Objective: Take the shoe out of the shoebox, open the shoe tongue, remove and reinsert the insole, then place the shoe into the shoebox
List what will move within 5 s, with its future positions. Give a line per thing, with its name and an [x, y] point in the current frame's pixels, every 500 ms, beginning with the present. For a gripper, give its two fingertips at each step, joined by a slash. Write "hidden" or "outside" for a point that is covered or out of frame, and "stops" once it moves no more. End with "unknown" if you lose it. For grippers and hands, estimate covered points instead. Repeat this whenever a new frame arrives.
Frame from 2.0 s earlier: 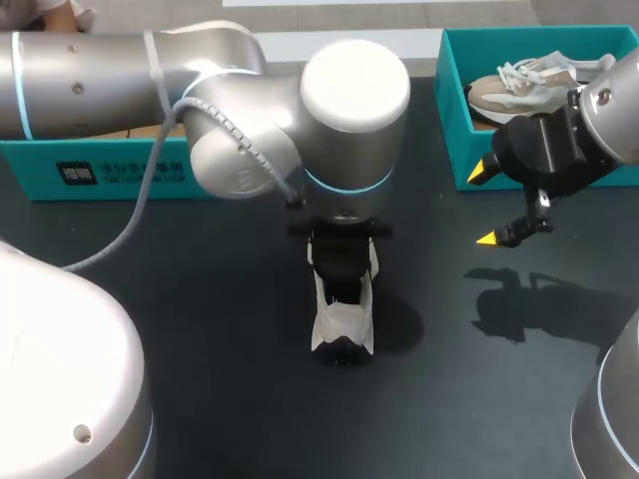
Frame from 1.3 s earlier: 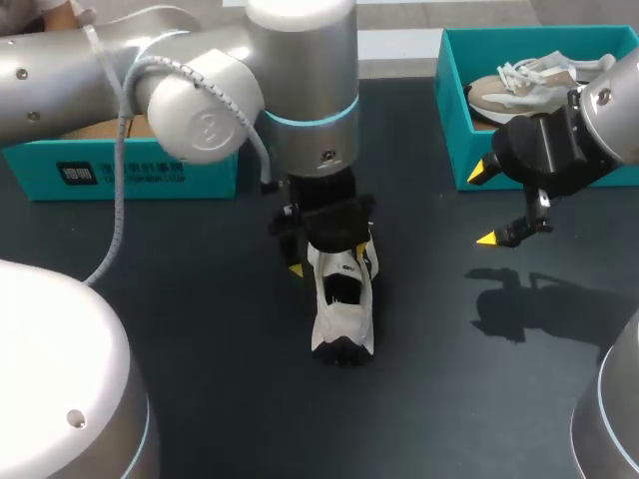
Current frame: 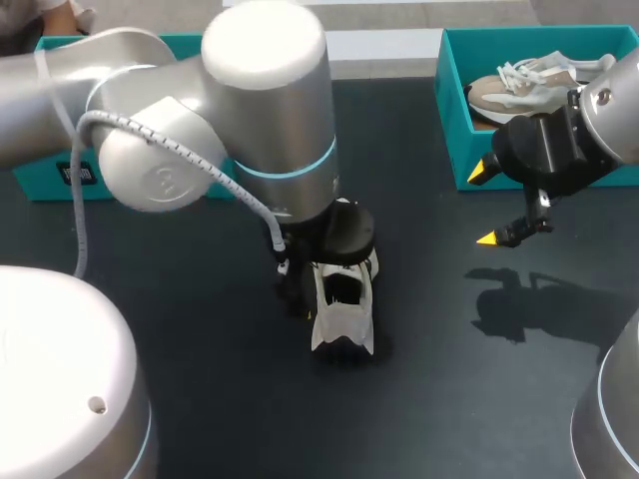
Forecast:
white sneaker with black logo: [342, 280] [342, 280] [342, 280] [342, 280] [342, 280] [342, 280] [342, 280] [335, 269] [316, 205] [303, 176] [289, 147]
robot's left gripper: [317, 265]/[304, 317] [316, 265]/[309, 320] [326, 279]/[320, 335] [337, 306]/[333, 361] [340, 304]/[338, 356] [347, 313]/[345, 358] [344, 334]/[344, 356] [334, 343]/[333, 351] [317, 280]/[316, 288] [278, 211]/[277, 218] [263, 183]/[260, 189]

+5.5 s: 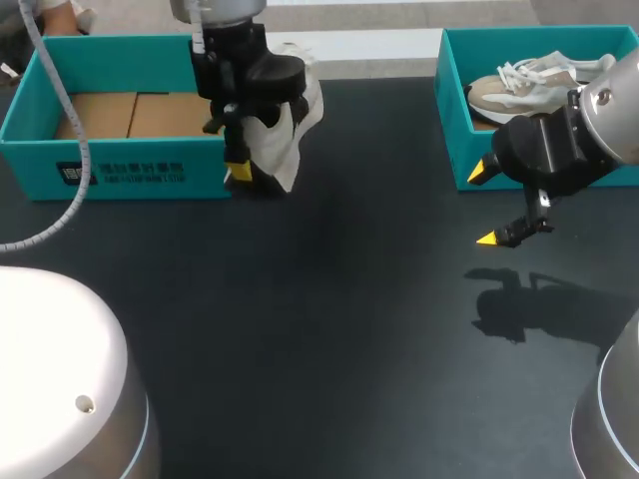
white sneaker with black logo: [275, 118] [193, 68] [95, 42] [37, 36] [39, 37] [48, 46] [60, 54] [78, 66] [94, 79] [98, 80] [102, 78]
robot's left gripper: [251, 178]/[247, 183] [162, 123]/[158, 129] [61, 92]/[56, 97] [3, 88]/outside [3, 84]/outside [14, 97]/[8, 101] [17, 101]/[11, 106] [2, 86]/outside [2, 86]/outside [6, 80]/outside [13, 78]/[4, 77]

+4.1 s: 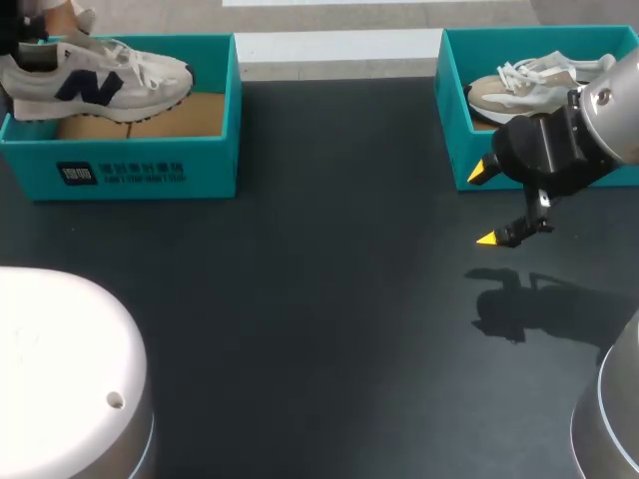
white sneaker with black logo: [96, 82] [99, 80] [104, 78] [119, 98] [126, 116] [128, 134] [129, 142] stops
robot's left gripper: [4, 84]/outside [7, 80]/outside [17, 79]/[8, 78] [36, 101]/[27, 100] [46, 120]/[37, 119] [49, 138]/[40, 137] [54, 156]/[46, 154] [64, 163]/[39, 158] [69, 147]/[29, 141] [60, 116]/[20, 115] [56, 107]/[3, 111]
robot's right gripper: [482, 245]/[474, 191] [482, 245]/[474, 191] [482, 245]/[474, 191] [482, 245]/[474, 191] [482, 245]/[474, 191] [482, 245]/[474, 191] [482, 245]/[474, 191] [482, 245]/[474, 191] [482, 245]/[474, 191] [482, 245]/[474, 191] [484, 230]/[481, 177]

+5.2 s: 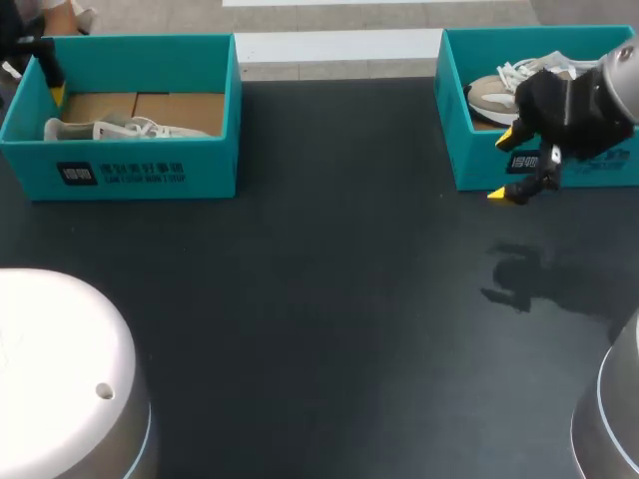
robot's right gripper: [493, 203]/[500, 156] [489, 139]/[516, 108] [497, 121]/[532, 93] [533, 81]/[575, 64] [560, 55]/[607, 47] [570, 62]/[619, 57] [586, 56]/[634, 55] [598, 66]/[620, 64] [598, 78]/[620, 75] [596, 94]/[616, 90] [609, 90]/[616, 89]

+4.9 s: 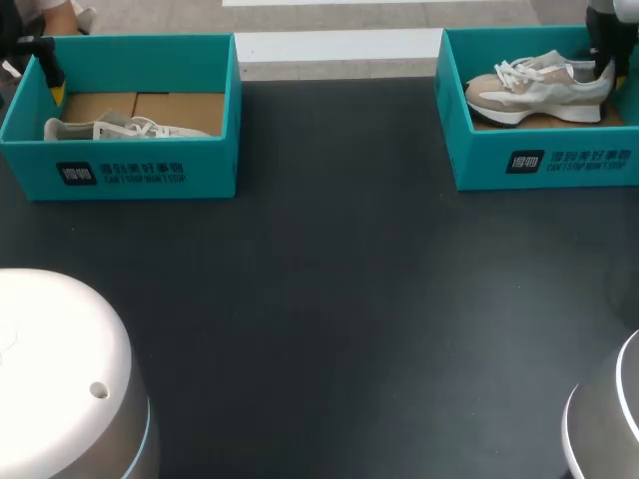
beige and white sneaker: [540, 90] [548, 51] [549, 22] [523, 35] [496, 48] [470, 63] [443, 89] [415, 115] [368, 175] [354, 201] [352, 227]
robot's right gripper: [606, 93]/[612, 92] [628, 57]/[635, 55] [636, 13]/outside outside [620, 22]/[629, 19] [565, 61]/[574, 58] [534, 87]/[544, 84] [533, 91]/[543, 89] [479, 180]/[489, 179] [463, 211]/[473, 210] [460, 217]/[469, 216]

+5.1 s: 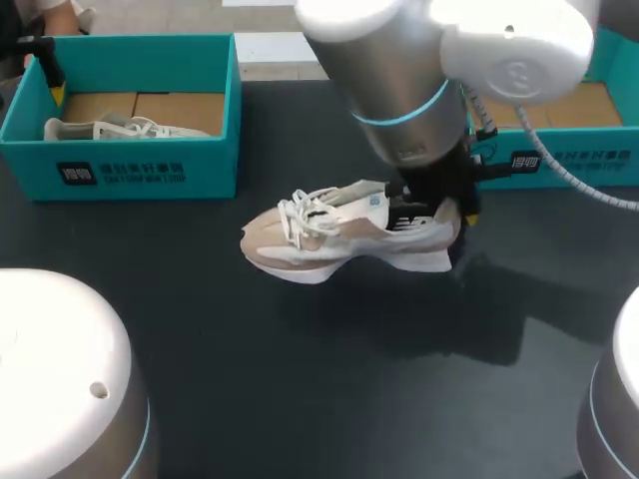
beige and white sneaker: [352, 233] [360, 270] [352, 302] stops
robot's right gripper: [459, 226]/[468, 225] [457, 262]/[466, 261] [444, 299]/[452, 298] [439, 303]/[453, 302] [410, 286]/[464, 274] [413, 280]/[465, 250] [409, 275]/[453, 237] [424, 275]/[444, 224] [443, 280]/[435, 227] [468, 280]/[461, 228] [489, 298]/[481, 249]

